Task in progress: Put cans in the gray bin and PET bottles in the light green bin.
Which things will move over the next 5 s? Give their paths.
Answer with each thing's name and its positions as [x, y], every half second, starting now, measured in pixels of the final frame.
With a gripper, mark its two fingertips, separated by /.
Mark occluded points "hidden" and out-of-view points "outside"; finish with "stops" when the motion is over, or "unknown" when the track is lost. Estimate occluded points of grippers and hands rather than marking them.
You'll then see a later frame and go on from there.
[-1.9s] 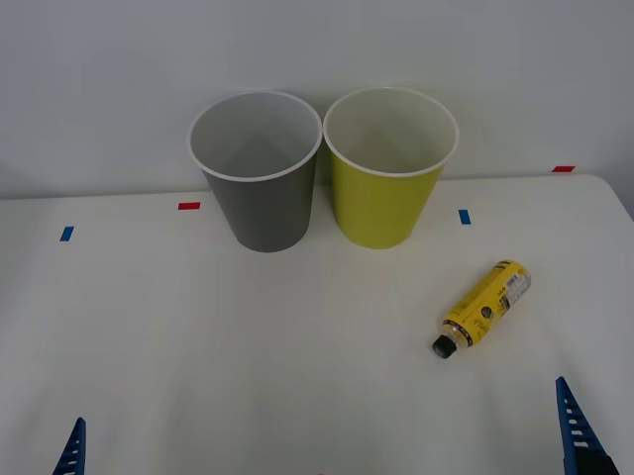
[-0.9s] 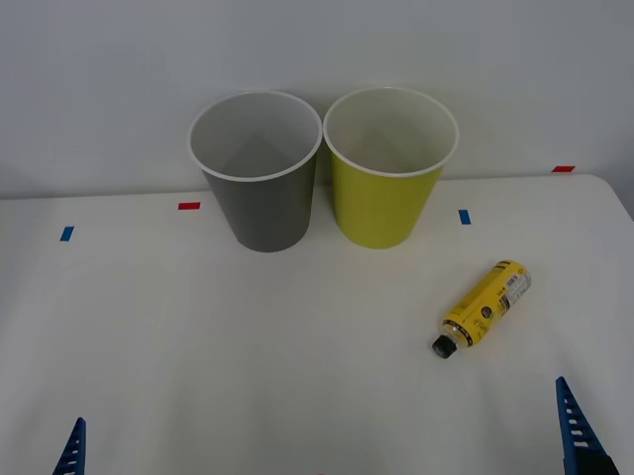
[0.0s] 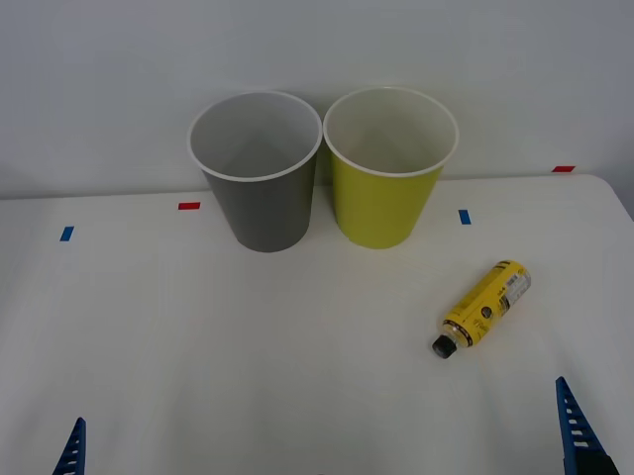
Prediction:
robot's right gripper: [566, 384]/outside [565, 397]/outside [568, 393]/outside [567, 359]/outside [546, 320]/[618, 336] [524, 265]/[578, 303] [509, 265]/[554, 314] [490, 269]/[539, 313] [477, 265]/[527, 307] [485, 266]/[535, 308] [473, 277]/[522, 318]

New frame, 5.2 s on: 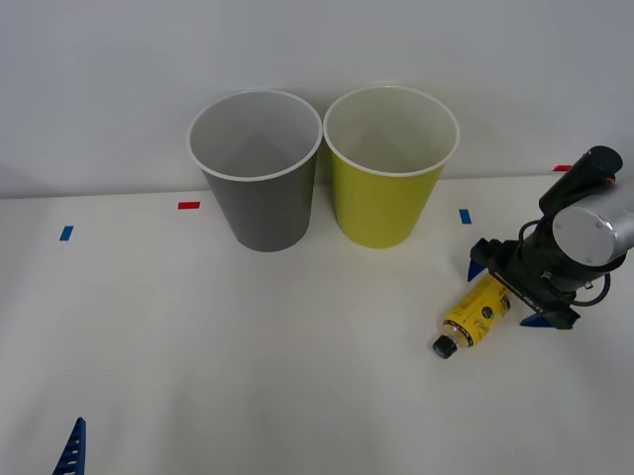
yellow PET bottle with black cap: [485, 306] [483, 305] [485, 307] [490, 301] [503, 269] [524, 220] [540, 163] [541, 99] [496, 53] [431, 37] [404, 44]
robot's right gripper: [472, 278]/[520, 318] [476, 282]/[503, 304] [489, 291]/[493, 295] [488, 280]/[493, 284] [491, 255]/[496, 257] [511, 205]/[517, 205] [529, 135]/[535, 134] [540, 64]/[547, 63] [487, 3]/[495, 2] outside outside

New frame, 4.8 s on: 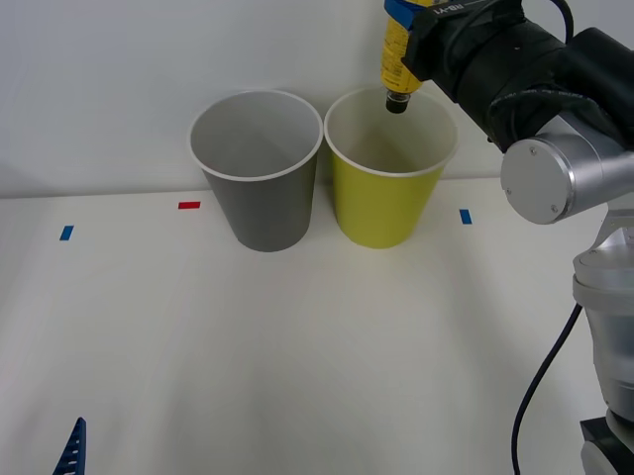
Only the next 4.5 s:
yellow PET bottle with black cap: [409, 32] [397, 67] [375, 167] [372, 175] stops
robot's right gripper: outside outside [381, 2]/outside [453, 53]/[537, 36] [498, 142]/[581, 130] [531, 228]/[620, 216] [581, 319]/outside [582, 374]/outside [581, 387]/outside [581, 387]/outside

